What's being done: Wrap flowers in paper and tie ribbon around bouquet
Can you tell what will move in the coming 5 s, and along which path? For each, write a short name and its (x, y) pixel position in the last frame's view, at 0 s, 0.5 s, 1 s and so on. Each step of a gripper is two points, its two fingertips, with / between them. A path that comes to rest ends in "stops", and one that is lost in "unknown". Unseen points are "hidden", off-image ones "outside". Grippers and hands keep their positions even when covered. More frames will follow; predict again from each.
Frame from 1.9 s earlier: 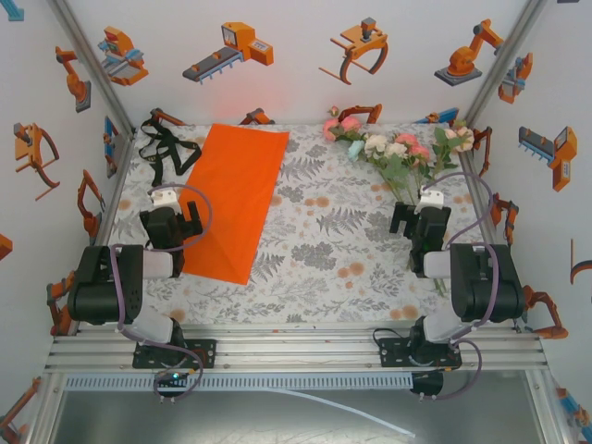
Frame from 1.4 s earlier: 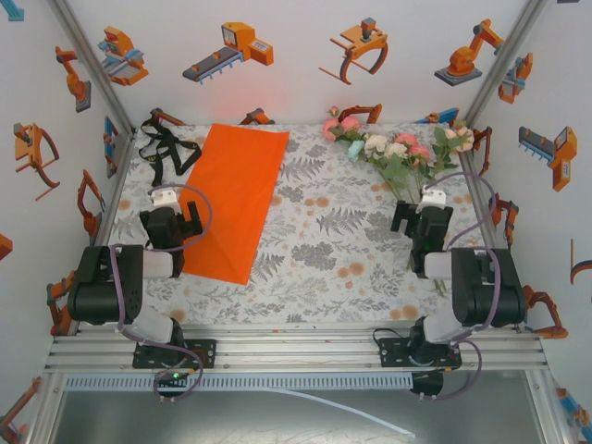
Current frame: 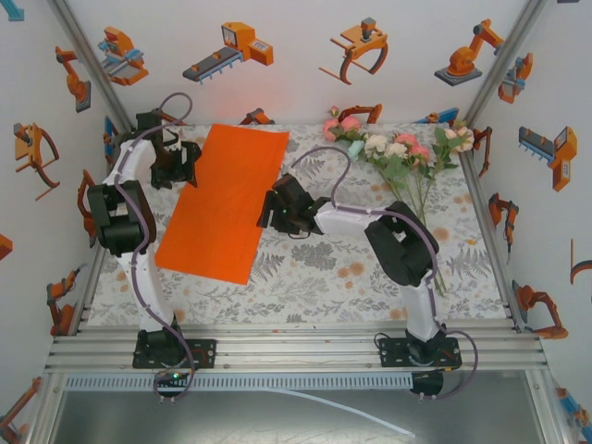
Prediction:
orange wrapping paper: (225, 203) (225, 203) (225, 203) (225, 203) (223, 202) (221, 204) (225, 208) (242, 209) (260, 213) (264, 219) (268, 224)
robot's left gripper: (173, 173)/(194, 172) (179, 178)/(196, 177) (182, 179)/(195, 178) (185, 177)/(193, 177) (182, 170)/(189, 169) (195, 158)/(195, 158) (225, 147)/(225, 147) (291, 151)/(291, 151) (333, 178)/(346, 173) (228, 161)/(230, 160) (216, 220)/(216, 220)
robot's right gripper: (265, 211)/(282, 215) (265, 212)/(274, 214) (264, 210)/(268, 211) (264, 211)/(268, 212) (264, 210)/(268, 211) (264, 209)/(270, 211) (283, 200)/(298, 201) (304, 229)/(324, 225) (350, 224)/(375, 224) (349, 183)/(365, 186) (340, 198)/(340, 198)

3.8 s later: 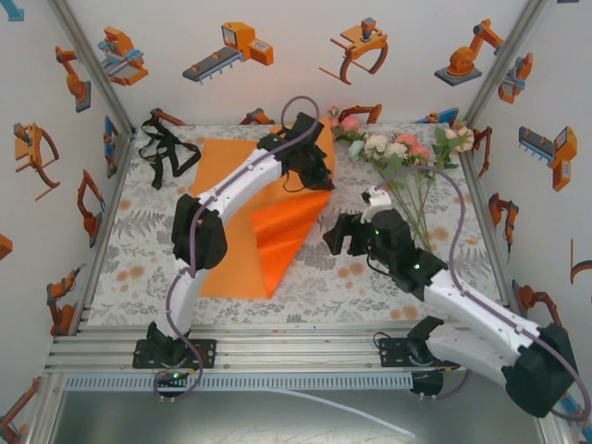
orange wrapping paper: (258, 211) (262, 217) (267, 222) (270, 226) (270, 223) stops
light blue flower stem: (393, 192) (393, 192) (393, 192) (393, 192) (393, 192) (393, 192) (393, 192) (393, 192) (396, 190) (402, 171) (390, 141)
white flower stem: (406, 202) (406, 202) (406, 202) (406, 202) (406, 202) (406, 202) (406, 202) (404, 202) (402, 202) (401, 184) (382, 159)
robot's left gripper: (325, 175)/(329, 173) (285, 145)/(300, 140) (222, 218)/(222, 218) (213, 227)/(213, 227) (209, 210)/(209, 210) (212, 192)/(212, 192) (238, 199)/(246, 197) (249, 193)/(266, 195) (247, 194)/(266, 196) (235, 193)/(260, 194) (207, 192)/(238, 189)
robot's right gripper: (332, 221)/(353, 219) (353, 209)/(379, 212) (339, 188)/(339, 188) (347, 206)/(347, 206) (353, 218)/(353, 218) (355, 238)/(355, 238) (393, 187)/(401, 190) (403, 179)/(412, 181) (395, 181)/(402, 182) (402, 165)/(402, 165) (382, 123)/(382, 123)

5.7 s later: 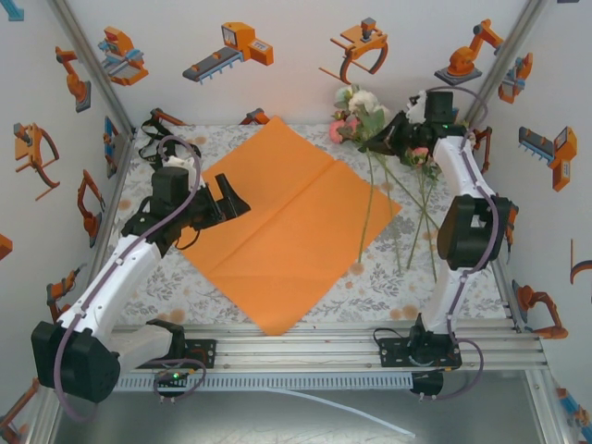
light blue flower stem: (379, 165) (392, 148) (399, 133) (374, 127) (312, 129) (292, 153) (271, 176) (259, 190) stops
white flower stem: (368, 166) (384, 145) (394, 128) (374, 134) (325, 147) (311, 164) (296, 182) (288, 192) (288, 192) (288, 192) (282, 189)
robot's left gripper: (213, 201)/(240, 191) (222, 197)/(246, 188) (232, 195)/(256, 190) (241, 196)/(266, 193) (223, 192)/(250, 188) (208, 205)/(237, 199) (208, 207)/(237, 201) (208, 207)/(236, 201) (209, 208)/(237, 201) (209, 208)/(237, 201) (212, 213)/(240, 205)
robot's right gripper: (375, 134)/(375, 134) (395, 90)/(395, 90) (422, 102)/(422, 102) (387, 97)/(387, 97) (307, 104)/(307, 104) (266, 158)/(266, 158) (266, 155)/(275, 159) (285, 142)/(296, 142) (288, 180)/(296, 179) (289, 185)/(289, 185) (287, 173)/(287, 173)

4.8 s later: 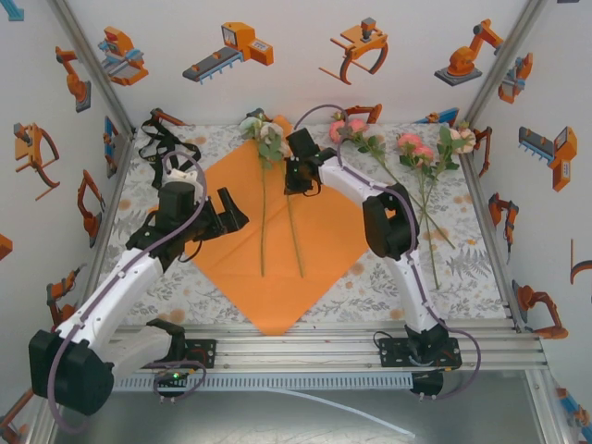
pink flower stem with bud: (388, 171) (388, 171) (388, 171) (388, 171) (388, 171) (387, 171) (379, 170) (342, 166) (305, 163) (294, 169) (290, 177)
robot's left gripper: (210, 211)/(238, 203) (213, 212)/(240, 204) (215, 212)/(242, 204) (260, 205)/(282, 213) (264, 201)/(288, 216) (257, 198)/(283, 213) (239, 195)/(269, 210) (214, 203)/(248, 210) (203, 204)/(236, 205) stops
robot's right gripper: (289, 179)/(289, 179) (281, 174)/(281, 174) (281, 181)/(288, 183) (375, 130)/(387, 132) (380, 146)/(392, 145) (375, 154)/(386, 152) (377, 153)/(381, 152) (375, 140)/(375, 140) (326, 123)/(326, 123) (295, 161)/(295, 161) (290, 163)/(298, 166)

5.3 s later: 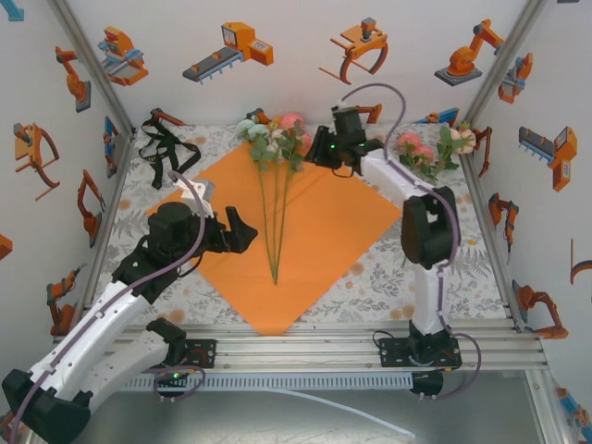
peach flower stem: (434, 184) (434, 184) (433, 184) (397, 174) (338, 158) (301, 166) (277, 178) stops
coral pink flower stem: (421, 203) (421, 203) (421, 203) (421, 203) (421, 203) (421, 203) (421, 203) (421, 203) (421, 202) (420, 201) (388, 150)
robot's left gripper: (220, 210)/(249, 215) (253, 209)/(276, 222) (250, 207)/(275, 220) (243, 204)/(271, 214) (194, 195)/(226, 190) (199, 212)/(227, 202) (199, 213)/(226, 202) (226, 207)/(249, 204) (249, 206)/(270, 216) (247, 204)/(269, 214) (219, 200)/(247, 199)
robot's right gripper: (313, 145)/(323, 149) (427, 161)/(440, 166) (436, 177)/(443, 182) (444, 176)/(444, 176) (354, 144)/(354, 144) (276, 167)/(276, 167) (273, 175)/(281, 176) (326, 145)/(339, 146) (417, 167)/(430, 170) (424, 181)/(425, 181) (396, 136)/(396, 136)

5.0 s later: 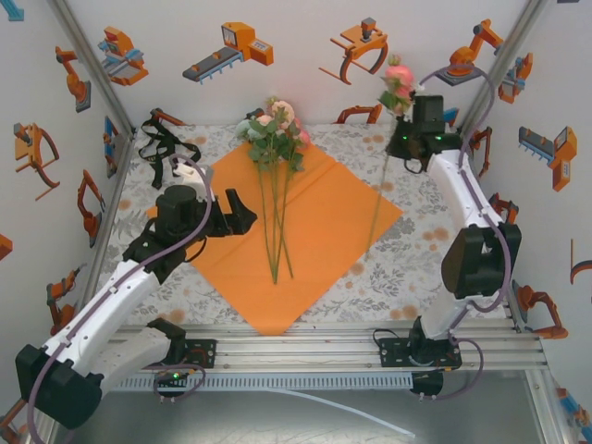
orange wrapping paper: (275, 222) (275, 222) (275, 222) (276, 222) (281, 219) (287, 217) (291, 216) stops
light blue flower stem: (261, 190) (260, 190) (260, 190) (260, 189) (265, 189) (269, 188) stops
white flower stem: (277, 197) (276, 196) (276, 196) (276, 195) (281, 193) (285, 192) stops
pink flower stem with bud: (288, 182) (287, 182) (287, 182) (288, 181) (292, 180) (296, 179) stops
coral pink flower stem: (388, 150) (356, 161) (324, 173) (301, 182) (311, 184) (320, 185) (329, 186) stops
robot's left gripper: (219, 200)/(247, 199) (208, 205)/(235, 199) (205, 208)/(232, 200) (207, 218)/(225, 210) (219, 222)/(219, 222) (233, 216)/(233, 216) (245, 205)/(251, 202) (238, 198)/(255, 197) (230, 208)/(250, 207) stops
robot's right gripper: (394, 136)/(394, 136) (302, 162)/(302, 162) (292, 159)/(293, 159) (303, 159)/(313, 162) (344, 193)/(344, 193) (359, 188)/(359, 188) (380, 169)/(381, 170) (322, 166)/(331, 169) (324, 173)/(335, 176) (333, 170)/(345, 173) (335, 175)/(339, 176)

